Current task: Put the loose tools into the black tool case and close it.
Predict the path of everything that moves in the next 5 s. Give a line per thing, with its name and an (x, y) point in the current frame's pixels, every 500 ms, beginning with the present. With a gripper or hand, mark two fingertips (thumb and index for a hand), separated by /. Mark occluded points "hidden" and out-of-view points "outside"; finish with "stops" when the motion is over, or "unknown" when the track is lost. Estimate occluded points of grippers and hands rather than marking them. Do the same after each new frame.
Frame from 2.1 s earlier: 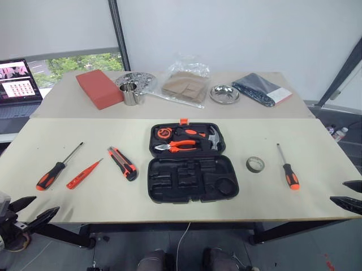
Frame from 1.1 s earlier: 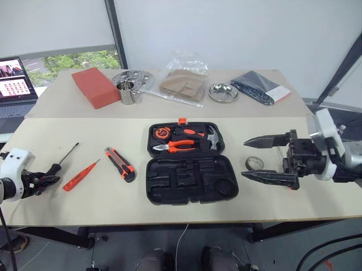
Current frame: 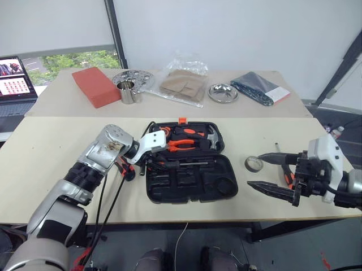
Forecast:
black and orange screwdriver: (174, 164) (176, 162) (183, 163) (183, 165) (187, 165) (181, 165) (175, 164) (172, 165) stops
black and orange screwdriver: (287, 171) (290, 172) (293, 174) (293, 175) (296, 176) (291, 174) (287, 171) (250, 162) (212, 160) (206, 168) (201, 169)
orange voltage tester pen: hidden hidden (88, 172) (90, 173) (94, 173) (89, 174) (83, 175) (79, 178) (78, 179) stops
orange and black utility knife: (121, 164) (124, 163) (128, 163) (129, 164) (132, 164) (128, 165) (123, 166) (120, 167) stops
roll of black tape: (254, 164) (257, 165) (259, 167) (259, 167) (262, 169) (258, 167) (254, 165) hidden hidden hidden (251, 164)
black tool case: (190, 163) (192, 161) (195, 163) (195, 164) (198, 165) (194, 164) (190, 164) (188, 164) stops
left gripper: (168, 162)/(167, 169) (179, 156)/(177, 163) (182, 157)/(180, 161) (181, 158)/(179, 163) (186, 159)/(184, 164) (187, 151)/(185, 165) (188, 142)/(186, 167) (169, 152)/(169, 177) (151, 161)/(152, 186) (151, 159)/(152, 183) (135, 161)/(140, 183)
right gripper: (257, 157)/(247, 182) (259, 158)/(247, 182) (263, 157)/(250, 178) (278, 163)/(262, 181) (278, 163)/(262, 181) (288, 172)/(271, 181) (298, 182)/(280, 182) (261, 169)/(254, 172) (224, 159)/(223, 167) (217, 157)/(217, 169) (208, 148)/(208, 164)
human hand: outside outside (7, 117)/(9, 121) (8, 120)/(11, 124) (15, 122)/(19, 125) outside outside outside outside outside outside

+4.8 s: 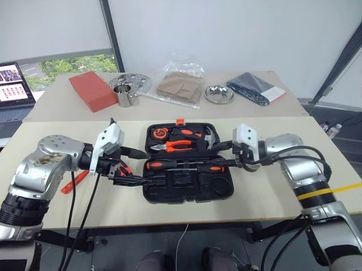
orange voltage tester pen: (77, 180) (76, 179) (76, 179) (77, 177) (75, 175) (118, 172) (165, 169) (169, 176) stops
left gripper: (150, 157)/(153, 181) (111, 167)/(120, 187) (72, 177)/(87, 193) (48, 185)/(63, 196) (66, 175)/(74, 182) (115, 169)/(117, 176) (161, 165)/(160, 172) (165, 171)/(164, 178) (170, 167)/(169, 184) (169, 169)/(169, 179) (167, 171)/(168, 174)
right gripper: (210, 148)/(211, 163) (203, 148)/(205, 167) (196, 147)/(198, 171) (193, 149)/(195, 177) (194, 150)/(193, 179) (212, 154)/(207, 180) (229, 157)/(219, 180) (230, 159)/(218, 181) (229, 159)/(217, 181) stops

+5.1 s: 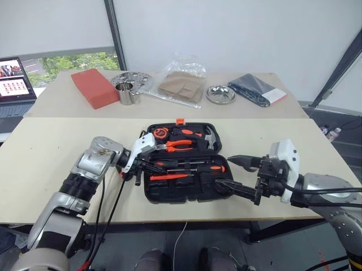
orange and black utility knife: (119, 165) (118, 165) (117, 167) (116, 167) (121, 164) (120, 164) (121, 161) (113, 163) (106, 164) (100, 164) (137, 147)
left gripper: (166, 170)/(167, 173) (175, 166)/(175, 170) (155, 168)/(157, 174) (125, 159)/(130, 167) (117, 159)/(118, 163) (125, 153)/(126, 158) (124, 156)/(126, 163) (118, 158)/(121, 164) (111, 159)/(116, 165) (100, 162)/(106, 168) (131, 146)/(134, 158)
right gripper: (227, 159)/(215, 181) (225, 160)/(213, 181) (219, 157)/(209, 179) (208, 153)/(201, 176) (199, 154)/(195, 178) (202, 156)/(196, 180) (203, 154)/(196, 177) (204, 155)/(197, 178) (206, 156)/(198, 178) (207, 155)/(199, 178) (216, 165)/(208, 190)

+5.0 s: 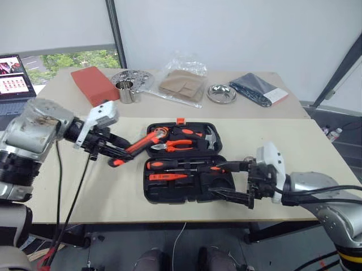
orange and black utility knife: (137, 147) (178, 182) (179, 186) (180, 190) stops
roll of black tape: (251, 164) (249, 163) (252, 164) (253, 164) (252, 164) (251, 164) (253, 165) (253, 165) (253, 165) (236, 169) (222, 185)
left gripper: (131, 146)/(134, 158) (173, 177)/(171, 191) (174, 180)/(173, 193) (177, 178)/(175, 192) (174, 182)/(173, 187) (171, 175)/(170, 183) (169, 147)/(170, 166) (172, 155)/(172, 179) (172, 159)/(172, 184) (174, 161)/(173, 186) (175, 161)/(174, 186)
right gripper: (216, 165)/(208, 190) (223, 168)/(212, 193) (225, 169)/(213, 191) (225, 168)/(212, 189) (226, 168)/(213, 189) (250, 171)/(235, 191) (306, 180)/(288, 196) (270, 167)/(257, 184) (248, 166)/(242, 172) (232, 172)/(226, 178) (221, 183)/(214, 198)

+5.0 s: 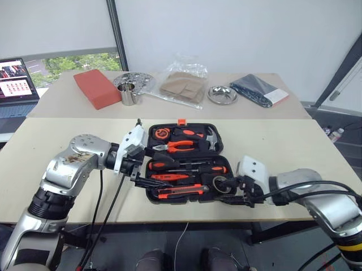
black and orange screwdriver: (174, 165) (174, 165) (174, 165) (172, 165) (171, 170) (170, 181) (169, 181) (168, 181) (175, 162) (179, 158) (180, 160)
black and orange screwdriver: (203, 169) (203, 170) (203, 170) (202, 170) (202, 176) (202, 187) (201, 187) (199, 183) (205, 167) (207, 166) (208, 172)
orange voltage tester pen: (171, 177) (171, 177) (171, 177) (170, 178) (168, 183) (167, 195) (166, 195) (166, 195) (172, 175) (175, 169) (175, 171)
orange and black utility knife: (179, 191) (180, 191) (179, 191) (178, 192) (177, 198) (176, 212) (175, 212) (176, 211) (182, 190) (182, 184) (180, 185)
roll of black tape: (222, 185) (227, 186) (224, 186) (222, 187) (222, 194) (223, 207) (222, 207) (222, 201) (225, 184) (225, 184) (223, 192)
black tool case: (189, 164) (189, 164) (189, 164) (188, 165) (187, 170) (187, 181) (186, 181) (184, 180) (190, 153) (194, 154) (197, 170)
left gripper: (175, 161)/(174, 186) (169, 159)/(169, 183) (155, 160)/(157, 179) (139, 168)/(141, 176) (141, 179)/(141, 183) (139, 193)/(138, 197) (146, 147)/(146, 151) (145, 154)/(145, 158) (150, 129)/(150, 133) (144, 131)/(146, 135) (130, 140)/(135, 144)
right gripper: (221, 183)/(214, 198) (228, 183)/(223, 199) (234, 169)/(230, 178) (241, 162)/(240, 165) (233, 173)/(232, 176) (238, 187)/(236, 190) (221, 147)/(220, 151) (214, 150)/(214, 154) (223, 134)/(223, 138) (233, 141)/(232, 145) (240, 167)/(237, 169)

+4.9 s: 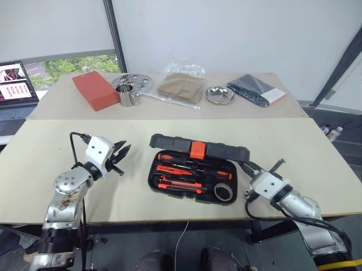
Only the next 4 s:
black tool case: (196, 169) (198, 173) (200, 177) (209, 176) (211, 176) (212, 176) (211, 175) (208, 172) (205, 170)
left gripper: (126, 141)/(131, 145) (148, 137)/(151, 140) (174, 142)/(174, 145) (175, 152)/(176, 154) (198, 169)/(198, 171) (205, 171)/(204, 174) (206, 169)/(205, 172) (205, 168)/(204, 171) (204, 166)/(203, 169)
right gripper: (242, 160)/(238, 163) (233, 192)/(231, 195) (221, 211)/(220, 213) (242, 190)/(242, 193) (236, 186)/(235, 189) (237, 198)/(236, 200) (233, 197)/(232, 199) (231, 189)/(230, 191) (228, 181)/(228, 183)

